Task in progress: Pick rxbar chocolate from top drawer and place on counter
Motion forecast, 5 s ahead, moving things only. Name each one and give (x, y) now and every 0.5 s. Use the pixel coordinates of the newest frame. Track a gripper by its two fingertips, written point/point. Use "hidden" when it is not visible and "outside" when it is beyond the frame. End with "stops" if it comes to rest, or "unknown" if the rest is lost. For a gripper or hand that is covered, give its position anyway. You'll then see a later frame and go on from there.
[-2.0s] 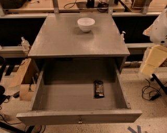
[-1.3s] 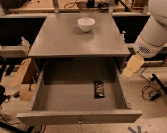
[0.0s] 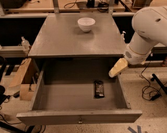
robot gripper with yellow fingers: (110, 76)/(143, 64) (99, 76)/(131, 69) (90, 78)/(122, 75) (85, 80)/(115, 82) (83, 86)/(112, 86) (82, 90)/(110, 88) (83, 91)/(111, 88) (84, 92)/(111, 88) (88, 92)/(110, 88) (94, 91)/(109, 88) (96, 90)/(106, 87)

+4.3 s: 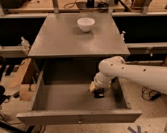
black rxbar chocolate bar: (99, 89) (102, 89) (99, 91) (103, 87) (107, 75) (109, 59) (103, 38) (91, 29) (87, 28) (73, 25) (61, 29)
robot gripper with yellow fingers: (91, 91)/(110, 88) (96, 90)/(107, 87) (95, 90)/(105, 87) (99, 86)/(108, 84) (103, 75)/(112, 73) (104, 59)/(113, 56) (98, 38)/(108, 35) (86, 30)/(95, 27) (83, 29)/(92, 25) (70, 26)/(77, 23) (58, 29)/(64, 26)

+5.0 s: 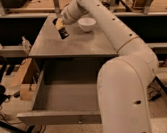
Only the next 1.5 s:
black rxbar chocolate bar: (61, 29) (59, 30) (56, 35) (53, 39)
robot gripper with yellow fingers: (58, 29)/(64, 26) (56, 31)/(62, 28) (52, 32)/(62, 28) (50, 33)/(62, 29)

